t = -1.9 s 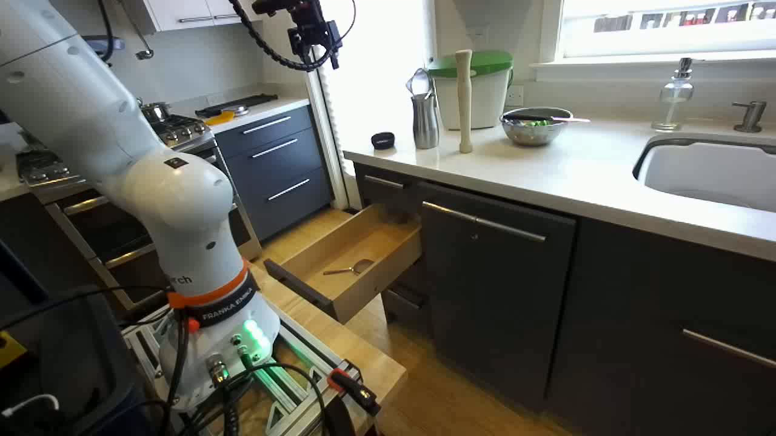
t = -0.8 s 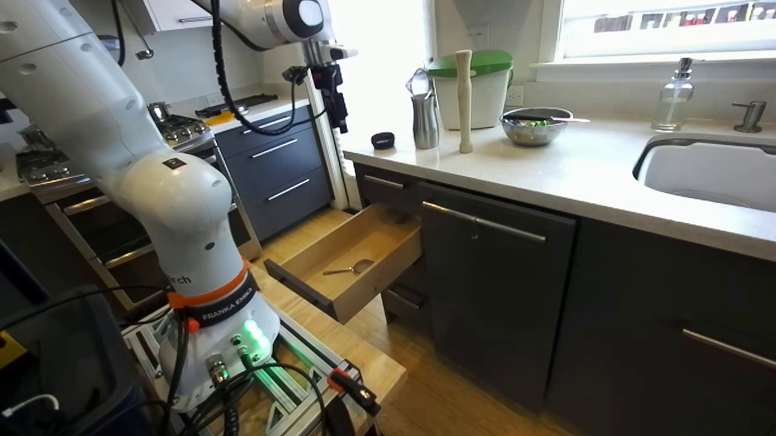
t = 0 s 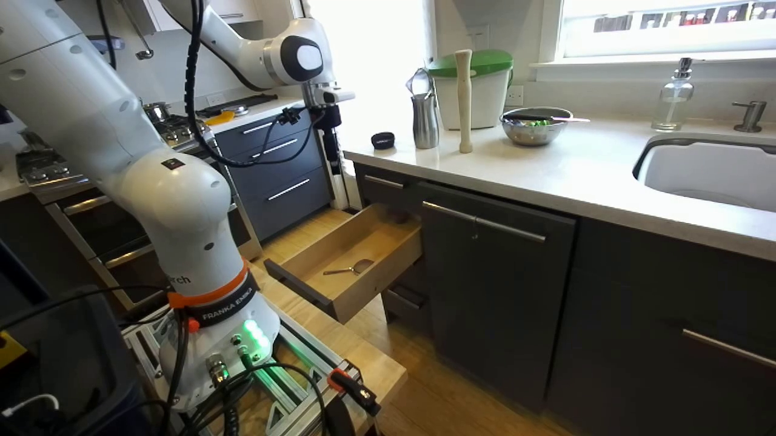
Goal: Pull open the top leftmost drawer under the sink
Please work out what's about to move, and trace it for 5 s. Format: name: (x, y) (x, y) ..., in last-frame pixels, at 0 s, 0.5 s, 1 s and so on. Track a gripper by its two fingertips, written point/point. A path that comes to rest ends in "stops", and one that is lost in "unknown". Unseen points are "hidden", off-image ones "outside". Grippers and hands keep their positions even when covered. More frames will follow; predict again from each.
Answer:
gripper: (338, 174)/(338, 165) (336, 187)/(339, 169) (336, 189)/(341, 169) (337, 194)/(344, 175) (348, 194)/(358, 174) (355, 196)/(367, 175) (354, 197)/(368, 176) (353, 203)/(369, 183) (361, 173)/(373, 151) (357, 174)/(368, 152) (353, 208)/(369, 187)

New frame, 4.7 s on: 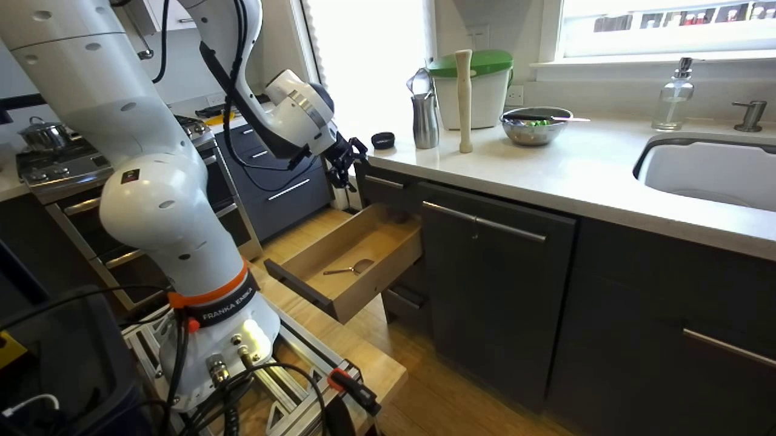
gripper: (355, 190)/(368, 169) (353, 216)/(370, 196) (354, 210)/(370, 190) (324, 219)/(338, 202) (342, 193)/(352, 176) (351, 179)/(361, 161) (348, 189)/(361, 170) (336, 221)/(351, 202) (335, 220)/(349, 201) (335, 216)/(349, 195) (338, 211)/(353, 191)

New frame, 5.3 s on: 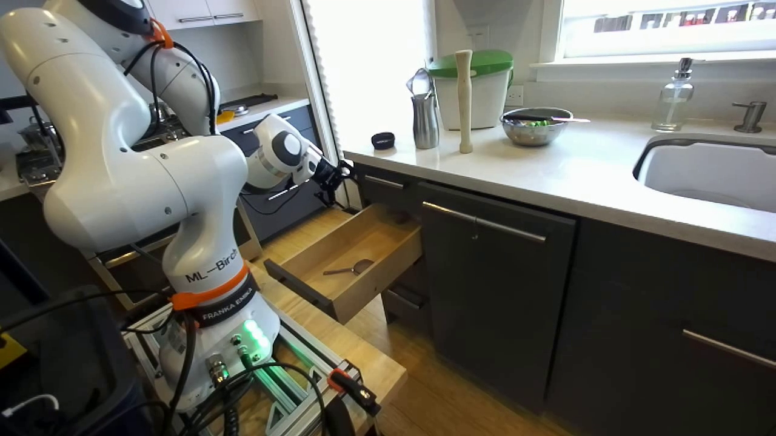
gripper: (342, 207)/(357, 186) (353, 199)/(366, 176) (364, 200)/(376, 177) (374, 201)/(385, 178) (376, 204)/(386, 181) (360, 215)/(373, 195) (350, 203)/(361, 180) (362, 197)/(374, 174) (369, 196)/(381, 174) stops

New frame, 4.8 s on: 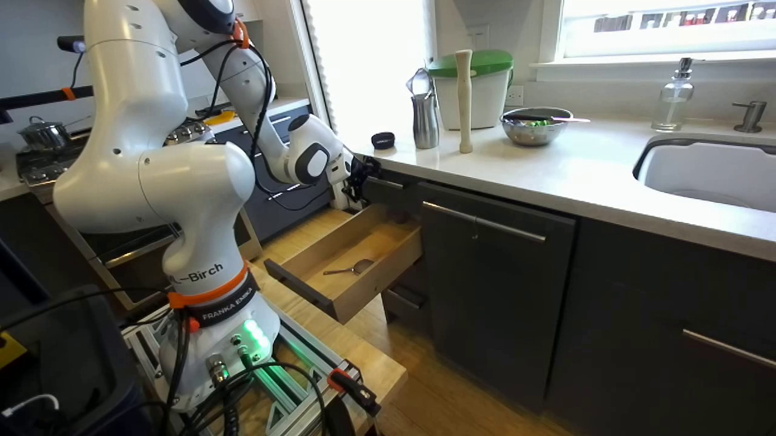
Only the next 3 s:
small dark gray drawer with metal handle: (387, 190) (385, 192) (382, 195) (375, 201) (369, 205) stops
gripper: (366, 200)/(379, 179) (364, 200)/(378, 179) (357, 203)/(372, 183) (329, 225)/(346, 204) (339, 237)/(358, 214) (333, 204)/(348, 178) (344, 155)/(360, 129)

